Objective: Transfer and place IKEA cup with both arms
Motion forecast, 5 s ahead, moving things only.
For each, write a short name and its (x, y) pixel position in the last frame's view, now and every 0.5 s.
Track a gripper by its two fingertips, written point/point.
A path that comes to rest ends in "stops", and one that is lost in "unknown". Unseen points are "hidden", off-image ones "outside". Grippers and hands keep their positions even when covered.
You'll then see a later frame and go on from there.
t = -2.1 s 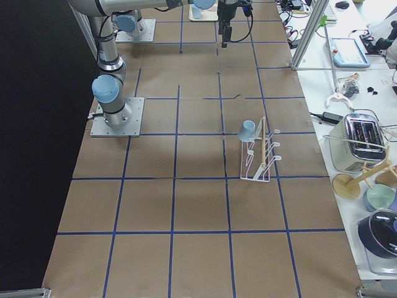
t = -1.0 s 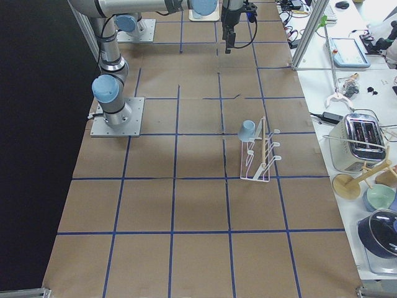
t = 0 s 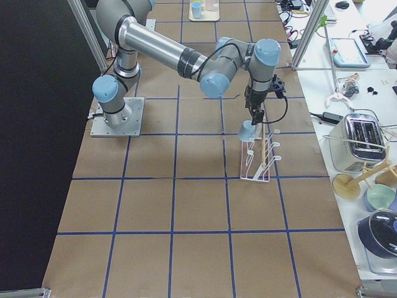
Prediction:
light blue cup: (247, 131) (247, 131) (247, 131) (247, 131) (248, 131) (249, 125) (250, 115) hidden hidden hidden hidden
robot's right gripper: (248, 108)/(254, 124) (245, 115)/(250, 131) (244, 120)/(249, 135) (246, 122)/(250, 137) (247, 123)/(250, 134) (249, 120)/(252, 131) (250, 107)/(254, 118) (242, 84)/(246, 96) (232, 45)/(233, 59) (226, 12)/(226, 27) outside/(217, 6)

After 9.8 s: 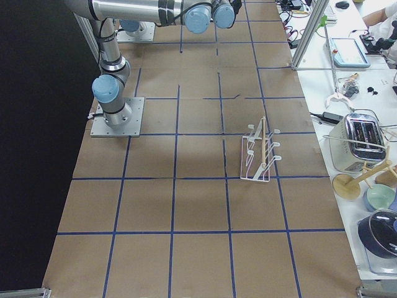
robot's left gripper: outside outside outside outside outside outside (214, 3)/(214, 3) (212, 7)/(212, 7) (212, 9)/(212, 9) (213, 6)/(213, 10) outside/(214, 3)
robot's right gripper: outside outside/(212, 2) (220, 6)/(219, 27) (232, 54)/(233, 72) (239, 64)/(238, 80) (234, 48)/(232, 61) (232, 38)/(230, 51) stops

